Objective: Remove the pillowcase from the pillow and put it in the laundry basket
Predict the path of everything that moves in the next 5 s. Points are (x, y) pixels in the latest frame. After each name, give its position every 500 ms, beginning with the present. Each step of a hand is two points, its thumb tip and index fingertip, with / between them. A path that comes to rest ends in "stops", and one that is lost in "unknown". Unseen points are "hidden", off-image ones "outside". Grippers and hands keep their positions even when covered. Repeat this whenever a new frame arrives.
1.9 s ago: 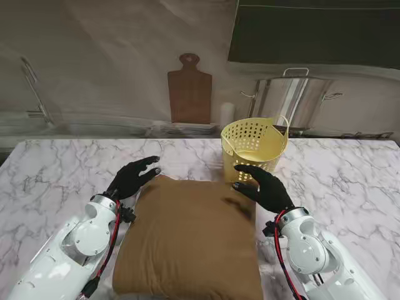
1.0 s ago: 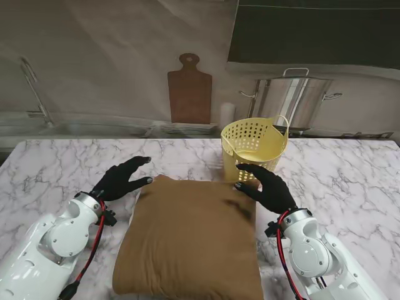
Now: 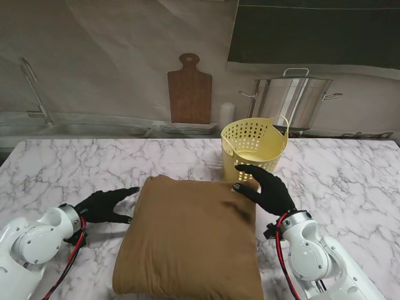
brown pillowcase: (191, 239) (193, 239) (196, 239) (201, 244) (203, 249) (206, 251) stops
white pillow: (189, 239) (189, 239) (191, 239) (196, 244) (198, 249) (201, 251) stops
left black-gloved robot hand: (131, 220)/(139, 189) (139, 212)/(146, 185) (155, 205)/(162, 180) (165, 213)/(176, 189) (164, 226)/(178, 202) (169, 231)/(185, 208) (165, 234)/(186, 212) (161, 234)/(185, 211) (161, 225)/(182, 202) (171, 208)/(186, 188) (178, 207)/(195, 187)
right black-gloved robot hand: (234, 186)/(235, 166) (234, 186)/(235, 166) (230, 187)/(231, 168) (229, 189)/(230, 169) (219, 205)/(219, 172) (207, 203)/(204, 178) (226, 209)/(225, 197) (236, 212)/(234, 207) (233, 210)/(230, 205) (230, 210)/(228, 204) (227, 209)/(225, 204)

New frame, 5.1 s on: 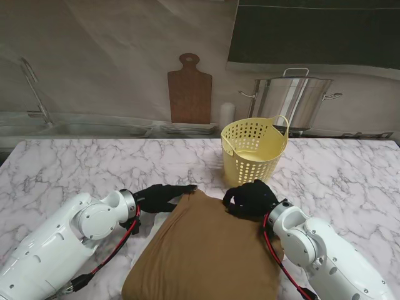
brown pillowcase: (207, 254) (206, 256) (205, 256) (207, 257) (206, 257) (207, 255) (209, 253) (209, 249) (207, 242) (211, 233) (210, 228)
white pillow: (202, 254) (201, 255) (201, 255) (203, 257) (203, 257) (204, 255) (205, 253) (204, 248) (201, 241) (206, 233) (205, 228)
left black-gloved robot hand: (179, 207)/(196, 187) (166, 224)/(191, 200) (163, 225)/(188, 201) (162, 227)/(188, 203) (162, 222)/(186, 200) (172, 213)/(192, 189) (181, 206)/(201, 202) (181, 196)/(198, 193) (181, 187)/(200, 182) (172, 183)/(193, 173) (161, 175)/(173, 158)
right black-gloved robot hand: (227, 209)/(225, 204) (219, 213)/(217, 177) (214, 214)/(214, 203) (237, 213)/(238, 208) (234, 212)/(234, 199) (228, 211)/(227, 193) (226, 211)/(226, 190) (225, 214)/(227, 186) (221, 218)/(220, 187) (222, 204)/(224, 179) (217, 199)/(219, 177)

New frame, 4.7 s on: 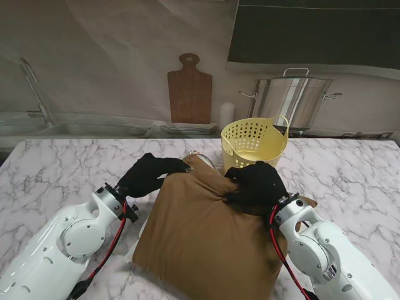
brown pillowcase: (213, 229) (207, 227) (204, 221) (202, 214) (200, 213) (198, 214) (200, 219) (200, 222) (200, 223) (203, 225) (204, 228)
white pillow: (208, 229) (203, 227) (200, 222) (197, 215) (195, 214) (193, 214) (194, 220) (193, 221) (193, 222) (195, 224) (195, 226)
left black-gloved robot hand: (169, 182)/(191, 169) (155, 170)/(160, 150) (151, 170)/(156, 149) (149, 174)/(159, 154) (151, 174)/(161, 154) (154, 174)/(164, 154) (157, 177)/(164, 158) (159, 178)/(160, 157) (160, 177)/(157, 156) (163, 181)/(161, 159) (166, 180)/(162, 160)
right black-gloved robot hand: (223, 199)/(226, 176) (212, 199)/(213, 177) (207, 191)/(207, 170) (203, 182)/(202, 162) (200, 182)/(199, 161) (198, 184)/(197, 162) (188, 169)/(187, 144) (195, 165)/(195, 144) (202, 162)/(201, 146) (179, 158)/(172, 136) (191, 157)/(186, 148)

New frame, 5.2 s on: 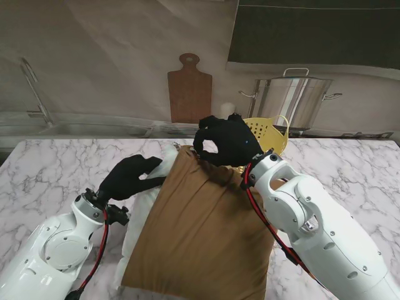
brown pillowcase: (204, 229) (204, 229) (207, 234) (220, 235) (219, 236) (214, 235) (215, 238) (219, 241) (217, 245) (213, 251) (212, 254)
white pillow: (194, 227) (194, 227) (196, 230) (212, 232) (212, 233) (207, 233) (207, 234) (209, 234) (207, 238) (204, 245) (202, 247)
left black-gloved robot hand: (168, 179)/(162, 161) (168, 179)/(162, 160) (169, 180)/(168, 164) (167, 174)/(170, 166) (174, 177)/(173, 146) (178, 182)/(181, 151) (175, 176)/(176, 161) (169, 173)/(170, 165) (163, 179)/(165, 172) (156, 189)/(158, 183) (159, 197)/(166, 175)
right black-gloved robot hand: (200, 156)/(196, 151) (200, 159)/(181, 129) (201, 164)/(191, 154) (210, 167)/(206, 160) (204, 167)/(200, 159) (194, 164)/(190, 156) (203, 172)/(197, 165) (216, 179)/(209, 171) (215, 184)/(207, 177) (210, 190)/(200, 184) (207, 193)/(197, 187)

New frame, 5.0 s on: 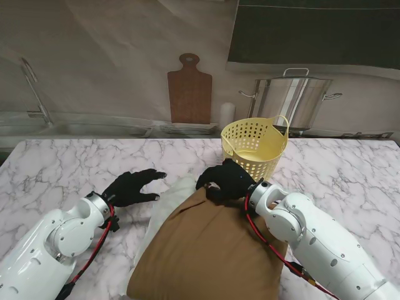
brown pillowcase: (212, 254) (209, 249) (209, 249) (213, 249) (216, 250) (217, 252) (218, 255) (224, 258) stops
white pillow: (202, 247) (203, 247) (203, 247) (204, 247) (205, 248) (206, 250) (207, 252) (212, 254) stops
left black-gloved robot hand: (159, 197)/(166, 175) (164, 209)/(172, 182) (160, 214)/(168, 193) (171, 218)/(181, 195) (183, 221)/(195, 197) (183, 226)/(199, 205) (181, 232)/(202, 215) (183, 236)/(205, 221) (182, 237)/(205, 220) (182, 231)/(201, 206) (186, 234)/(209, 211)
right black-gloved robot hand: (207, 193)/(197, 187) (201, 189)/(194, 165) (217, 193)/(210, 162) (220, 204)/(213, 175) (223, 215)/(216, 188) (226, 224)/(219, 205) (229, 234)/(223, 224) (248, 239)/(242, 234) (249, 237)/(244, 231) (232, 231)/(227, 218) (232, 228)/(229, 211)

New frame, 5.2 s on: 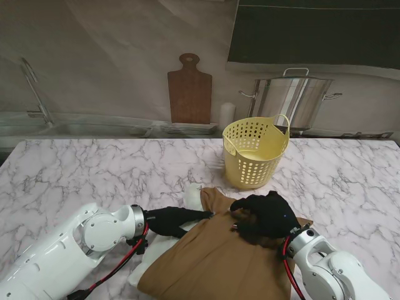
brown pillowcase: (225, 257) (225, 259) (226, 261) (228, 261) (224, 260) (217, 260) (212, 262) (209, 264) (216, 262) (235, 252) (225, 251)
white pillow: (213, 254) (213, 256) (215, 258) (216, 258) (212, 257) (206, 256) (202, 258) (200, 261) (205, 259) (223, 250) (215, 248)
left black-gloved robot hand: (188, 235)/(212, 214) (185, 240)/(212, 222) (182, 243)/(210, 228) (179, 243)/(207, 227) (184, 230)/(205, 211) (193, 213)/(204, 190) (189, 217)/(204, 194) (183, 226)/(204, 203) (182, 228)/(199, 203) (179, 227)/(191, 198) (187, 207)/(188, 179)
right black-gloved robot hand: (233, 227)/(231, 209) (236, 241)/(227, 212) (251, 238)/(247, 224) (258, 234)/(257, 224) (247, 233)/(246, 223) (231, 232)/(228, 223) (227, 231)/(227, 208) (229, 230)/(230, 195) (240, 225)/(237, 210) (250, 212)/(247, 201) (233, 212)/(229, 200)

